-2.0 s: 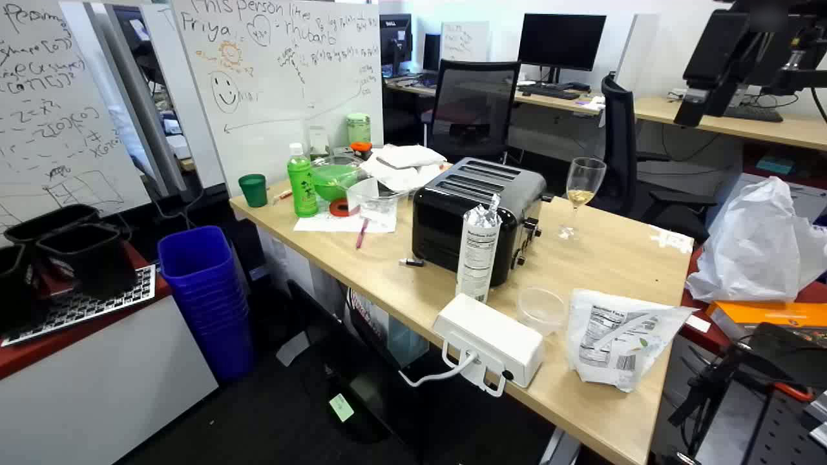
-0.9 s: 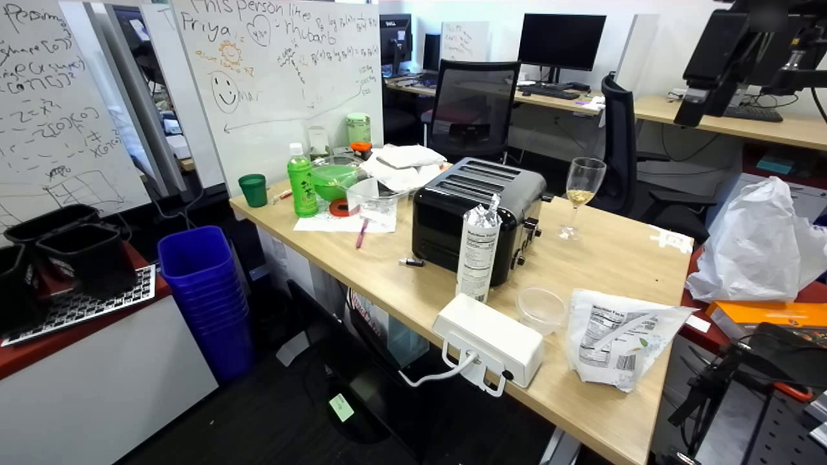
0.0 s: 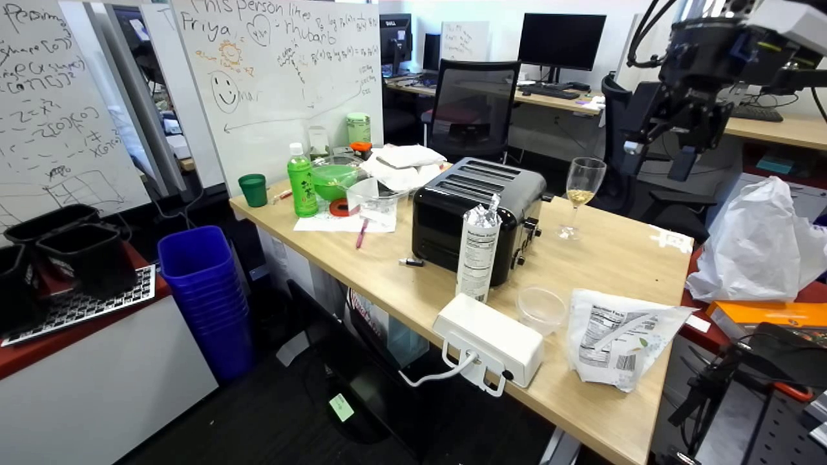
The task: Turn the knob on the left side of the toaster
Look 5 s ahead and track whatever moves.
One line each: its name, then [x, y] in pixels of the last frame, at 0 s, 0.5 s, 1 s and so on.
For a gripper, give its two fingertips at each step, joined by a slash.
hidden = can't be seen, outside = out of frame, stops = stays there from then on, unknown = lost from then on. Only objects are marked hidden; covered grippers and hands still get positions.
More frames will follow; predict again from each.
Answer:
gripper: [672, 178]/[631, 174] [667, 182]/[624, 175] [650, 200]/[602, 180] [613, 224]/[567, 188] [606, 224]/[562, 186] [597, 217]/[558, 176] [592, 235]/[565, 196] [581, 259]/[559, 227] [581, 259]/[560, 228] [564, 270]/[555, 247] [544, 264]/[544, 248]

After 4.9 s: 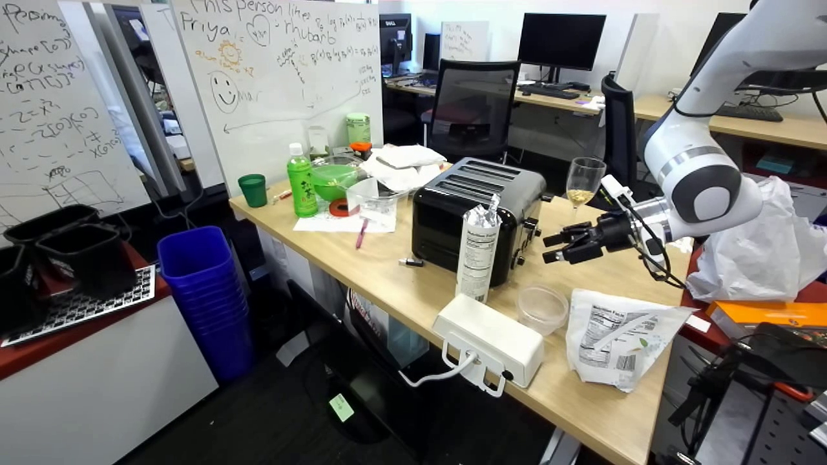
gripper: [546, 262]/[546, 246] [534, 268]/[536, 254] [525, 274]/[528, 260] [523, 274]/[529, 260] [518, 273]/[523, 263] [520, 273]/[523, 269] [521, 275]/[521, 275] [519, 278]/[521, 271] [521, 274]/[522, 270] [519, 274]/[521, 267] [518, 272]/[522, 255]

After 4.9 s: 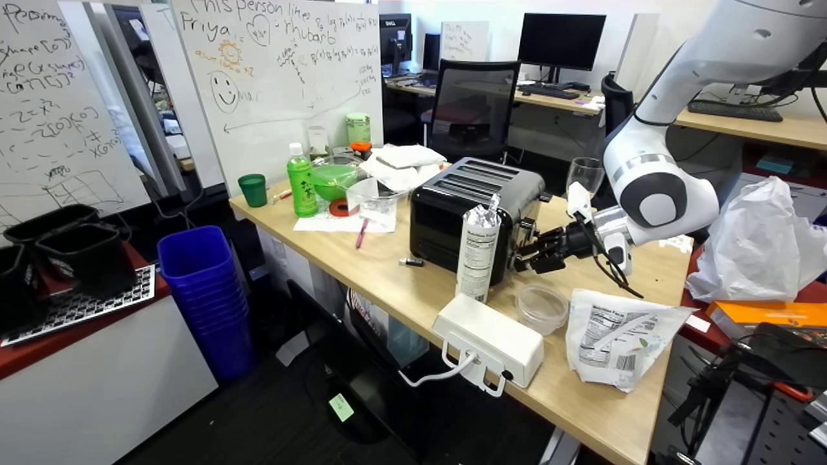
gripper: [518, 271]/[522, 256] [519, 269]/[522, 255] [519, 265]/[521, 258] [519, 265]/[521, 258] [519, 265]/[521, 258] [519, 265]/[521, 257] [521, 266]/[521, 255] [521, 267]/[520, 253] [521, 267]/[519, 252] [525, 268]/[523, 244] [534, 255]/[537, 220]

